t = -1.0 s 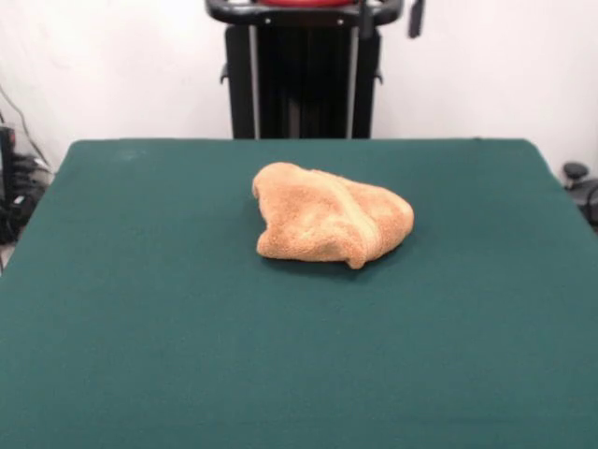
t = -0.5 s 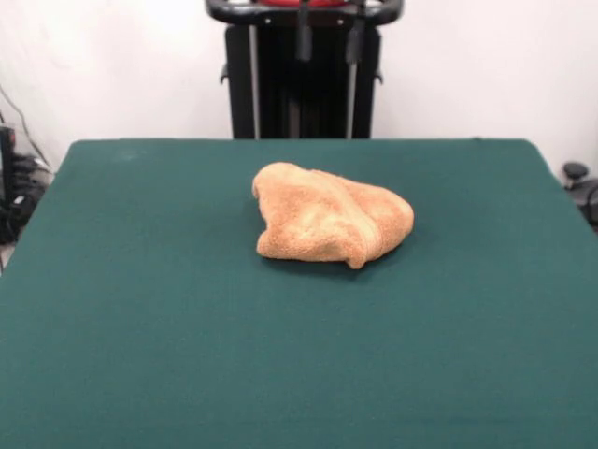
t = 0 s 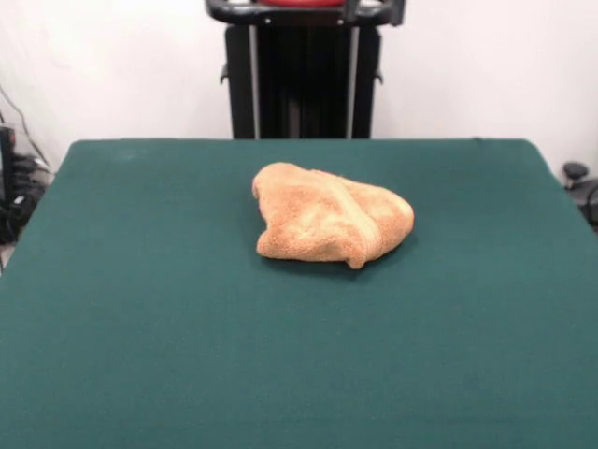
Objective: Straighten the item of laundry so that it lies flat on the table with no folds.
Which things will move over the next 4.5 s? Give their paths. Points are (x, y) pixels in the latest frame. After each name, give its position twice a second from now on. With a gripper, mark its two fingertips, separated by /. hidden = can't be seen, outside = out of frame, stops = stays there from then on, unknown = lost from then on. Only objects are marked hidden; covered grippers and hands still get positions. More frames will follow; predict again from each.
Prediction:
gripper: (393, 26)/(359, 22) (379, 31)/(346, 26) (328, 61)/(298, 55) (296, 83)/(270, 79) (290, 80)/(264, 76) (263, 103)/(235, 99) (263, 123)/(234, 119) (305, 139)/(278, 136) (316, 147)/(289, 145) (310, 155)/(283, 151)

